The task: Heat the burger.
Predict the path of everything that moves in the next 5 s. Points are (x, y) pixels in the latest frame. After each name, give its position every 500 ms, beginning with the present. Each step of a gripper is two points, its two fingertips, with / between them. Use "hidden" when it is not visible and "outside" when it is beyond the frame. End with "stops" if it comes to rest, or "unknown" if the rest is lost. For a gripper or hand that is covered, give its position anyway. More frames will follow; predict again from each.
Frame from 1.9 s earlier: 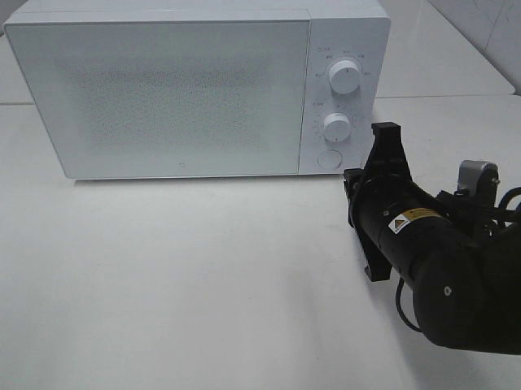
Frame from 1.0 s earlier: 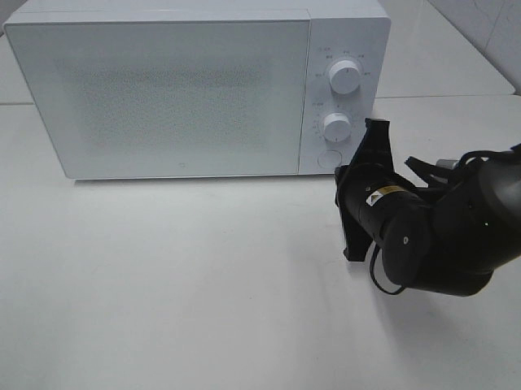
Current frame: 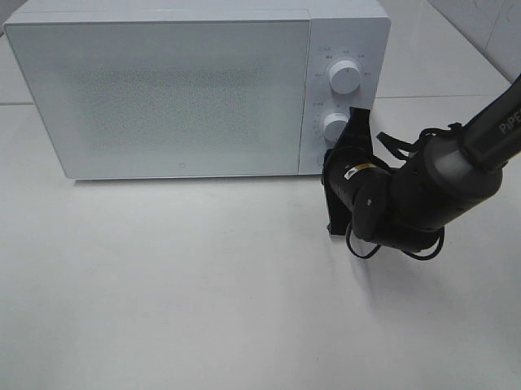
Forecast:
white microwave door: (167, 99) (167, 99) (167, 99) (144, 122) (107, 161) (94, 171) (88, 172) stops
right gripper: (331, 155)/(330, 162) (330, 156)/(328, 163) (328, 156)/(327, 162) (328, 155)/(326, 162) (328, 155)/(326, 162) (326, 150)/(324, 156) (324, 150)/(322, 157) (310, 173)/(312, 179) (303, 202)/(306, 208) (308, 226)/(314, 235) (326, 227)/(335, 234)

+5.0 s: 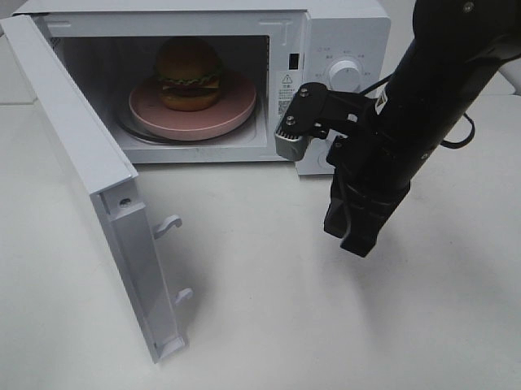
pink plate: (193, 105) (193, 105) (193, 105) (193, 105) (193, 105) (193, 105) (193, 105) (194, 105) (197, 106) (199, 107) (199, 115)
right gripper: (326, 227)/(335, 234) (333, 191)/(340, 203) (331, 187)/(341, 190) (302, 171)/(317, 172) (260, 159)/(276, 160) (227, 158)/(239, 159) (212, 147)/(223, 156) (204, 140)/(213, 153) (205, 135)/(213, 149) (206, 130)/(213, 146) (210, 134)/(216, 150)

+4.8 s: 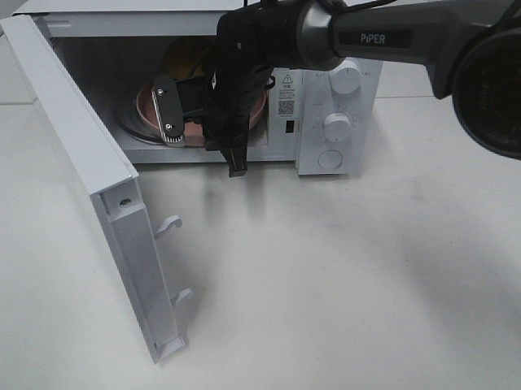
pink plate: (201, 107) (195, 126) (193, 142) (207, 152) (241, 167) (281, 186) (331, 203) (412, 198) (487, 172) (519, 160) hidden
burger: (194, 75) (184, 91) (180, 103) (195, 110) (225, 123) (261, 138) (308, 146) (389, 137) (478, 116) (519, 106) hidden
right gripper: (207, 128)/(213, 144) (215, 143)/(221, 160) (226, 157)/(231, 175) (249, 170)/(254, 188) (293, 191)/(296, 210) (340, 223)/(343, 243) (378, 266)/(387, 282) (447, 266)/(454, 283) (499, 238)/(502, 257) (519, 223)/(519, 242) (519, 264)/(519, 282)

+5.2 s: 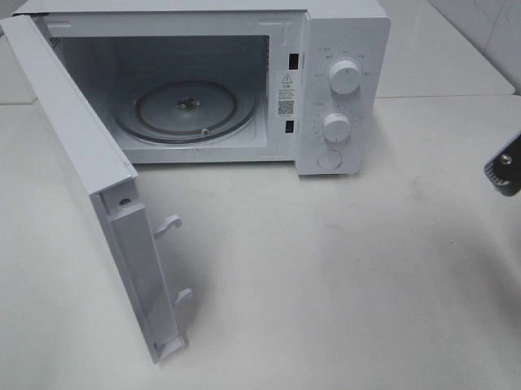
pink plate: hidden hidden hidden (519, 279) (519, 277) (519, 272) (519, 268) stops
right gripper: (519, 264)/(519, 282) (519, 275)/(519, 291) (519, 280)/(519, 297) (519, 282)/(514, 299) (514, 284)/(499, 303) (507, 279)/(480, 300) (501, 272)/(462, 297) outside outside outside outside

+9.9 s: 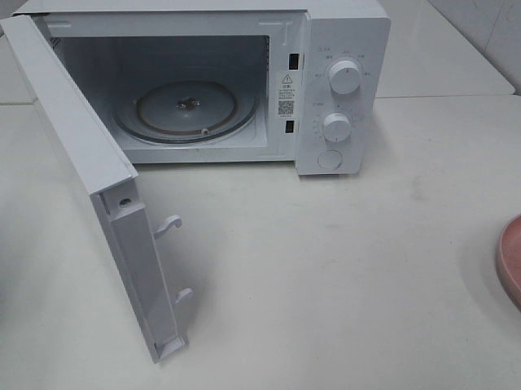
white microwave door: (88, 172) (88, 172) (122, 152) (160, 124) (166, 105) (167, 101) stops
left gripper: outside (0, 135)/(2, 142) (61, 128)/(63, 135) (132, 112)/(135, 119) (182, 88)/(186, 93) (217, 86)/(222, 90) (244, 102)/(250, 106) (263, 132)/(270, 137) (252, 171)/(260, 178) (163, 178)/(171, 186) outside

